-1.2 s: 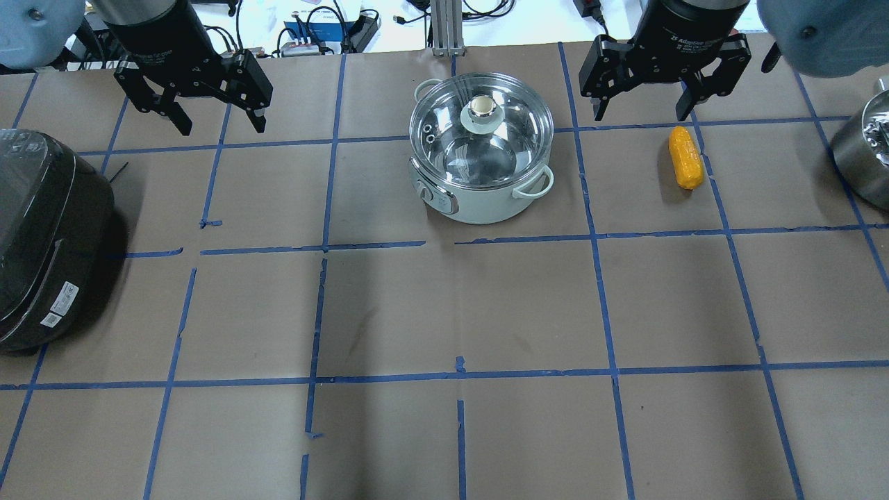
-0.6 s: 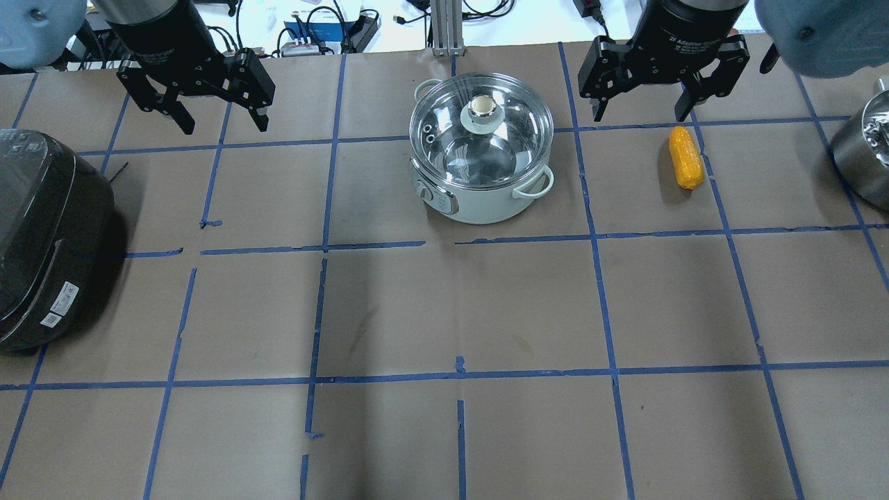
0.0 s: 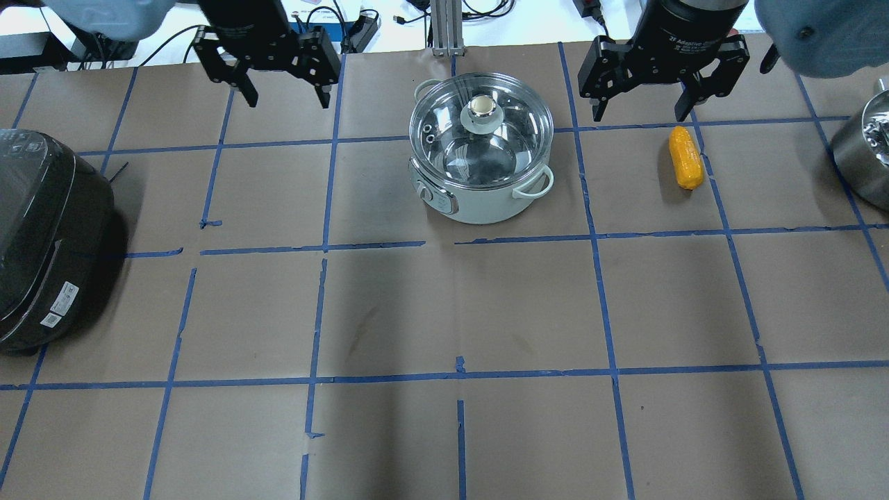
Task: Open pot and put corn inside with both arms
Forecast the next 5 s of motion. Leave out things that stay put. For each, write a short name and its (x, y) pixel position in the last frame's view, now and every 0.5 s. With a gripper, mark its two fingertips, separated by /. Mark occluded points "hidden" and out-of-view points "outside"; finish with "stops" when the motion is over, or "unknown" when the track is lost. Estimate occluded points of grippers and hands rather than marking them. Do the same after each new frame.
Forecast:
glass pot lid: (481, 129) (481, 129) (481, 129) (481, 129) (481, 127) (458, 110) (395, 102) (306, 115) (279, 139) (278, 162) (267, 169)
yellow corn cob: (685, 157) (685, 157) (685, 157) (685, 157) (685, 157) (687, 158) (673, 139) (637, 96) (559, 99) (495, 123) (476, 138)
robot's left gripper: (259, 102)/(325, 103) (393, 82)/(454, 82) (443, 96)/(499, 95) (450, 108)/(504, 105) (464, 113)/(495, 111) (457, 95)/(488, 93) (355, 65)/(386, 64) (272, 90)/(299, 90) (257, 129)/(281, 129) (258, 149)/(281, 150) (245, 155)/(268, 157)
robot's right gripper: (599, 115)/(674, 115) (640, 79)/(716, 80) (689, 80)/(756, 82) (675, 124)/(728, 122) (666, 151)/(708, 148) (670, 159)/(707, 156) (681, 154)/(701, 152) (641, 97)/(663, 93) (514, 104)/(536, 102) (477, 125)/(498, 123) (464, 142)/(484, 139)

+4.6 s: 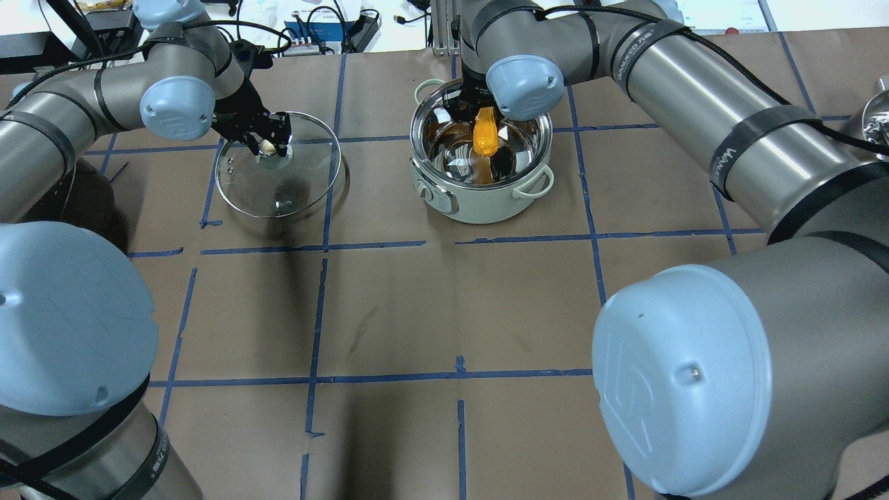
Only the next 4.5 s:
yellow corn cob: (485, 126) (475, 140) stops
robot's left gripper: (257, 150)/(281, 151) (243, 156)/(266, 157) (226, 150)/(269, 152) (234, 129)/(287, 128) (222, 118)/(287, 119) (211, 132)/(277, 132) (202, 135)/(269, 136) stops
robot's right gripper: (474, 128)/(495, 126) (463, 143)/(484, 140) (457, 113)/(507, 106) (515, 81)/(577, 75) (567, 132)/(634, 122) (583, 126)/(655, 115) (594, 119)/(670, 114) (592, 108)/(669, 107) stops

